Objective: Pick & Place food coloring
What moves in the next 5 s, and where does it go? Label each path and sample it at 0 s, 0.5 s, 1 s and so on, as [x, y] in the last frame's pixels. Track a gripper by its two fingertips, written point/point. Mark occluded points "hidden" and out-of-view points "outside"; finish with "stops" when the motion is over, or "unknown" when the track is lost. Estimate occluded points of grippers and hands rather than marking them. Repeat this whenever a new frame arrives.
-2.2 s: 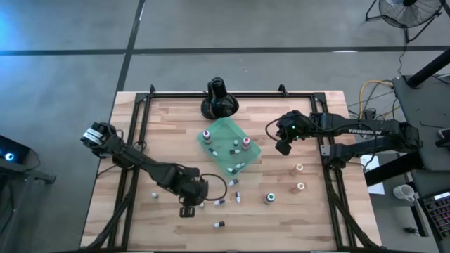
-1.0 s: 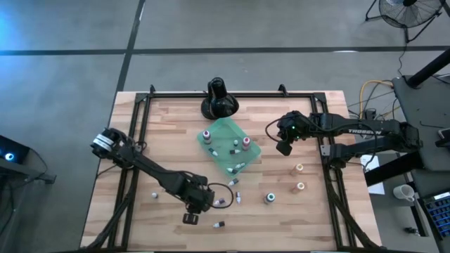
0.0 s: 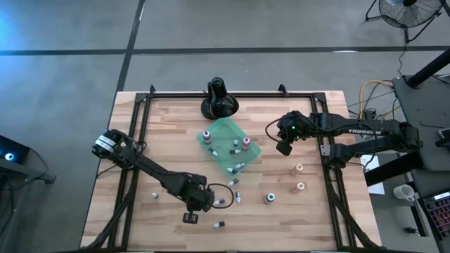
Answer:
robot's left gripper: [203, 204]/[202, 206] [204, 184]/[204, 185] [218, 151]/[219, 152] [224, 142]/[224, 143] [224, 145]/[224, 146] [223, 144]/[225, 147] [219, 136]/[220, 140] [182, 178]/[182, 183] [161, 198]/[162, 202] [153, 194]/[154, 198] [154, 194]/[155, 199]

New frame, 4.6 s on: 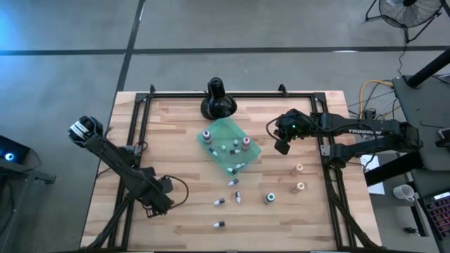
robot's left gripper: [154, 194]/[155, 199] [155, 195]/[155, 199] [155, 195]/[156, 200] [156, 195]/[156, 199] [154, 196]/[154, 199] [156, 198]/[157, 200] [157, 197]/[157, 200] [158, 197]/[159, 201] [158, 197]/[159, 200] [170, 188]/[170, 189] [203, 150]/[203, 151]

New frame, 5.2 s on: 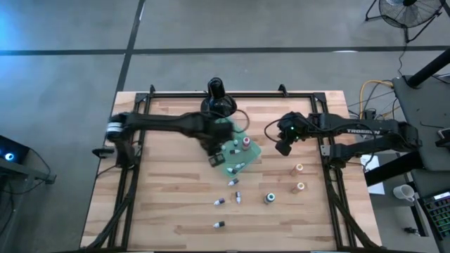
robot's left gripper: [216, 148]/[216, 149] [225, 153]/[225, 155] [225, 157]/[226, 158] [225, 155]/[226, 158] [227, 149]/[227, 154] [219, 175]/[218, 182] [222, 199]/[223, 205] [216, 201]/[218, 207] [217, 199]/[219, 204] stops
robot's right gripper: [278, 137]/[279, 136] [284, 136]/[285, 135] [288, 138]/[288, 136] [288, 137]/[288, 136] [288, 137]/[288, 136] [288, 139]/[289, 138] stops

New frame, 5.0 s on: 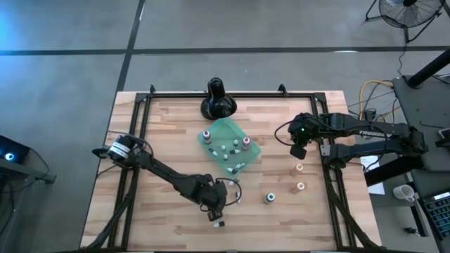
robot's left gripper: [218, 200]/[218, 203] [181, 198]/[183, 200] [159, 209]/[160, 211] [153, 210]/[154, 211] [153, 210]/[156, 212] [161, 205]/[164, 209] [176, 190]/[180, 192] [161, 199]/[166, 199] [157, 207]/[162, 208] [155, 210]/[160, 211] [155, 210]/[160, 211]
robot's right gripper: [291, 139]/[291, 138] [291, 139]/[291, 138] [291, 139]/[291, 138] [291, 139]/[291, 138] [290, 139]/[290, 138] [288, 138]/[289, 137] [287, 138]/[288, 136] [283, 137]/[283, 136] stops

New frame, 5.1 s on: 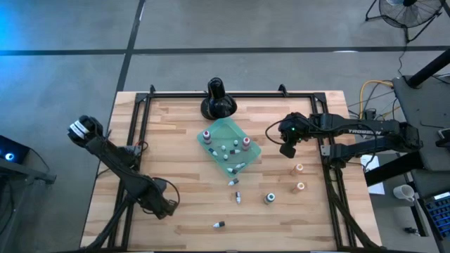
robot's left gripper: [156, 210]/[160, 212] [156, 212]/[159, 213] [164, 206]/[166, 207] [194, 156]/[195, 157] [219, 141]/[220, 142] [225, 143]/[225, 145] [216, 141]/[216, 143] [217, 148]/[218, 150] [218, 153]/[218, 154] stops

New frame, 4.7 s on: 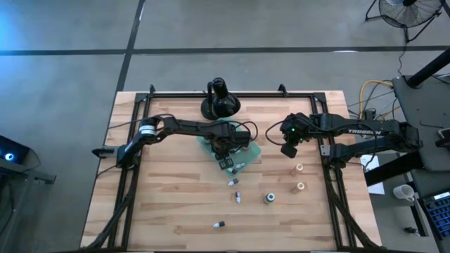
robot's left gripper: [219, 152]/[220, 155] [217, 147]/[219, 152] [217, 131]/[219, 136] [223, 128]/[226, 133] [229, 127]/[231, 132] stops

